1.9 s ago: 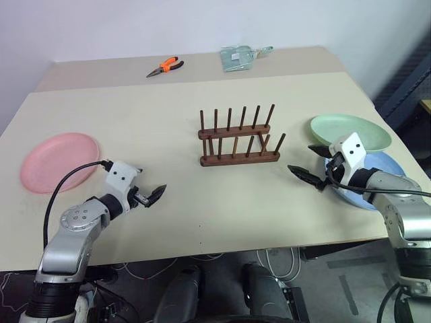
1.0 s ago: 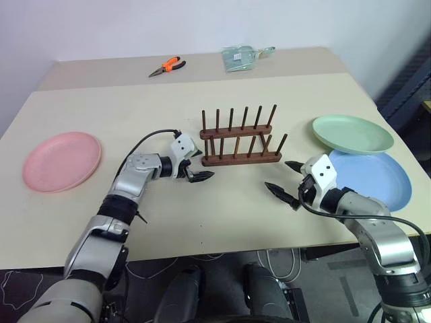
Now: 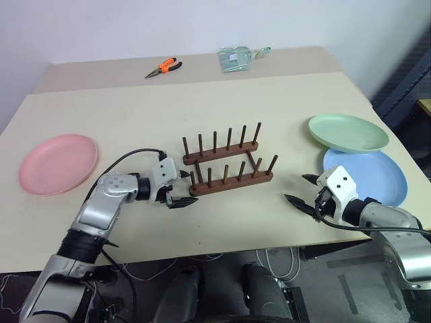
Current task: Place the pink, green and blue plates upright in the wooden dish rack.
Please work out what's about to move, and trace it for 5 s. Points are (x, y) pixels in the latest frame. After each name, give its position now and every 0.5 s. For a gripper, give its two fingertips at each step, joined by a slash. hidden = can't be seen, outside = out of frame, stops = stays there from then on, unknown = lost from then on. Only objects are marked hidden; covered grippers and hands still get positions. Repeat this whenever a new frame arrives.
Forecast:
wooden dish rack: (227, 165) (234, 166) (228, 147) stops
pink plate: (61, 163) (68, 159) (61, 163) (61, 163) (62, 161) (103, 109) (209, 90) (241, 85) (269, 65) (272, 96) (272, 117)
left gripper: (191, 174)/(199, 199) (206, 201)/(209, 207) (198, 172)/(203, 176) (73, 151)/(84, 155) (49, 180)/(51, 186) (73, 126)/(76, 133) (170, 92)/(173, 99) (169, 73)/(190, 68) (185, 116)/(204, 125) (209, 146)/(224, 163) (217, 158)/(230, 176)
right gripper: (301, 176)/(284, 194) (271, 190)/(269, 193) (261, 169)/(259, 172) (248, 171)/(234, 197) (242, 170)/(229, 197) (255, 143)/(240, 174) (238, 115)/(230, 143) (237, 115)/(237, 125) (268, 87)/(263, 89) (273, 106)/(266, 107) (296, 115)/(279, 128)

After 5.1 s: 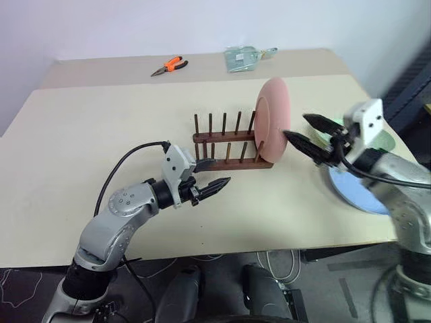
pink plate: (272, 120) (270, 120) (270, 120) (270, 120) (270, 120) (272, 120) (270, 120) (280, 121) (287, 123) (294, 124) (294, 124)
green plate: (351, 135) (353, 135) (359, 92) (311, 28) (235, 88) (238, 94) (244, 101) (243, 111) (242, 116) (242, 120) (241, 120)
blue plate: (366, 180) (368, 180) (367, 177) (368, 177) (368, 177) (368, 177) (368, 177) (371, 177) (375, 177) (380, 178) (376, 7)
left gripper: (218, 160)/(231, 178) (220, 163)/(234, 180) (211, 165)/(224, 181) (178, 157)/(193, 171) (172, 163)/(188, 175) (177, 164)/(192, 177) (180, 166)/(195, 179) (192, 168)/(207, 182) (208, 171)/(221, 187) (223, 174)/(236, 191) (185, 159)/(200, 173)
right gripper: (302, 115)/(282, 131) (352, 137)/(350, 146) (350, 106)/(349, 110) (325, 23)/(317, 24) (238, 93)/(231, 93) (239, 98)/(233, 99) (244, 104)/(238, 104) (276, 128)/(271, 130) (316, 153)/(312, 158) (357, 179)/(354, 185) (389, 0)/(381, 0)

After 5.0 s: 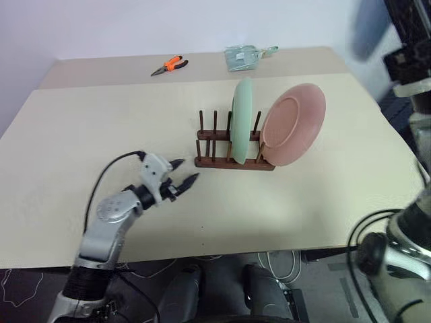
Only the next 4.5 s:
pink plate: (294, 124) (289, 124) (287, 123) (287, 123) (287, 123) (289, 123) (293, 124) (287, 123) (278, 121) (272, 120)
green plate: (241, 120) (238, 120) (237, 121) (249, 125) (253, 126) (251, 124) (243, 121) (240, 120) stops
blue plate: (376, 7) (217, 66) (207, 102) (202, 116) (201, 119) stops
left gripper: (185, 159)/(200, 173) (156, 166)/(173, 176) (163, 169)/(179, 180) (166, 169)/(181, 180) (191, 173)/(206, 187) (211, 175)/(224, 191) (213, 177)/(227, 193) (207, 176)/(221, 193) (197, 175)/(211, 190) (163, 172)/(178, 184)
right gripper: (389, 0)/(381, 0) (230, 37)/(222, 38) (211, 73)/(204, 73) (199, 72)/(193, 73) (258, 111)/(253, 114) (281, 135)/(278, 139) (270, 130)/(267, 133) (302, 116)/(299, 120) (311, 130)/(309, 133) (319, 142)/(316, 145)

